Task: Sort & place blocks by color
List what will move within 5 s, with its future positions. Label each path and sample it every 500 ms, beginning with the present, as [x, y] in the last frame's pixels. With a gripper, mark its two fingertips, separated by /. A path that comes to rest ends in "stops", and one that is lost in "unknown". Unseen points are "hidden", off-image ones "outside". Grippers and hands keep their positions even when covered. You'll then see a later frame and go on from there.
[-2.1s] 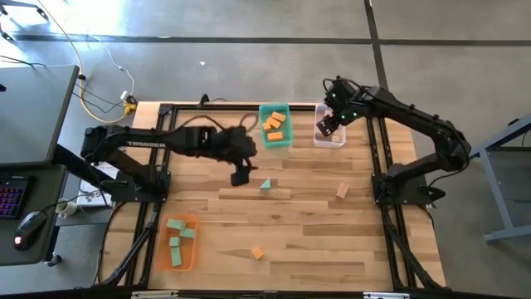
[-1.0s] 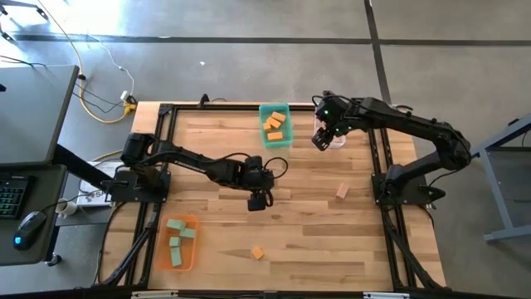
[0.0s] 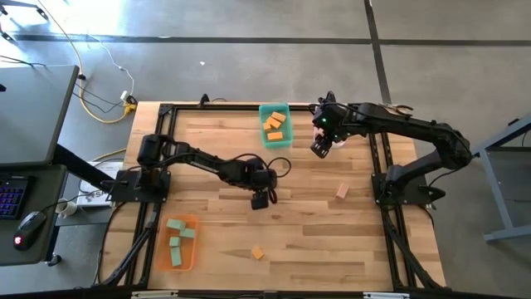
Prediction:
green triangular block: hidden hidden hidden hidden [255, 192] [220, 200] [191, 209] [183, 223] [175, 236] [181, 242] [185, 246]
robot's left gripper: [264, 178]/[266, 191] [266, 182]/[267, 189] [264, 185]/[264, 187] [264, 187]/[264, 188] [251, 194]/[251, 196] [220, 194]/[220, 196] [186, 214]/[187, 216] [176, 232]/[176, 235] [168, 243]/[168, 245] [169, 242]/[171, 246] [171, 237]/[176, 246]
robot's right gripper: [316, 141]/[322, 134] [316, 141]/[322, 134] [316, 141]/[322, 134] [316, 141]/[322, 134] [316, 141]/[322, 134] [316, 141]/[322, 134] [315, 141]/[322, 134] [313, 148]/[319, 142] [300, 171]/[304, 163] [300, 197]/[302, 187] [321, 196]/[324, 186]

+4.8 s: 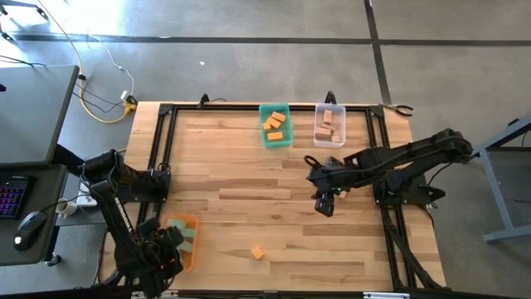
robot's left gripper: [169, 239]/[173, 247] [179, 230]/[184, 239] [196, 192]/[200, 201] [198, 179]/[203, 189] [200, 174]/[204, 184] stops
robot's right gripper: [310, 197]/[313, 187] [327, 192]/[331, 182] [338, 188]/[343, 178] [338, 177]/[343, 167] [337, 185]/[336, 173] [341, 196]/[334, 185] [362, 189]/[355, 180] [350, 196]/[343, 186] [346, 197]/[340, 188] [343, 196]/[340, 191] [329, 178]/[328, 174]

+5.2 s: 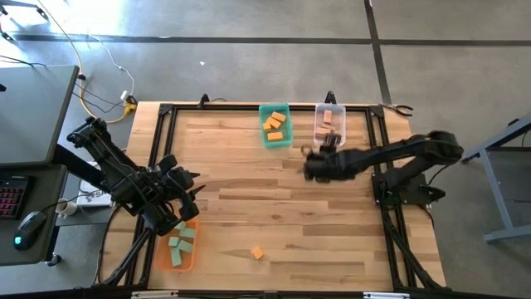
robot's left gripper: [201, 175]/[205, 185] [201, 174]/[205, 184] [202, 170]/[207, 181] [209, 168]/[215, 183] [232, 184]/[233, 201] [249, 219]/[243, 235] [258, 240]/[249, 254] [263, 248]/[254, 260] [263, 250]/[254, 262] [264, 254]/[260, 259] [271, 237]/[268, 243]
robot's right gripper: [320, 157]/[320, 152] [319, 118]/[323, 114] [323, 125]/[327, 123] [322, 127]/[330, 122] [314, 130]/[322, 124] [306, 147]/[314, 140] [304, 159]/[312, 152] [305, 168]/[312, 161] stops

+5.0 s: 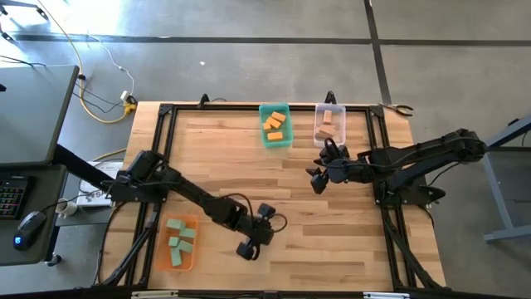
orange cube: hidden hidden hidden [280, 125] [279, 124] [276, 125] [275, 126] [274, 126] [272, 128] [269, 129] [268, 130]
robot's left gripper: [271, 237]/[268, 243] [281, 198]/[280, 204] [282, 156]/[282, 161] [284, 127]/[286, 133] [281, 119]/[282, 124] [280, 123]/[282, 128] [274, 123]/[275, 128] [273, 122]/[275, 130] [274, 122]/[277, 131] [270, 146]/[269, 157] [245, 162]/[243, 173]
robot's right gripper: [306, 169]/[313, 162] [306, 172]/[312, 164] [306, 173]/[312, 164] [307, 168]/[313, 157] [309, 163]/[315, 153] [310, 163]/[316, 153] [309, 164]/[316, 154] [309, 164]/[316, 154] [309, 165]/[316, 155] [307, 162]/[313, 151] [308, 147]/[315, 137]

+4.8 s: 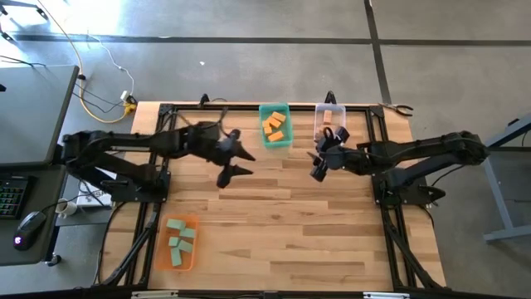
robot's left gripper: [257, 160]/[255, 172] [232, 165]/[230, 176] [221, 168]/[219, 179] [216, 160]/[216, 171] stops
robot's right gripper: [307, 153]/[313, 143] [313, 141]/[320, 132] [328, 147]/[335, 139] [333, 148]/[340, 141] [336, 152]/[341, 144] [334, 167]/[335, 158] stops

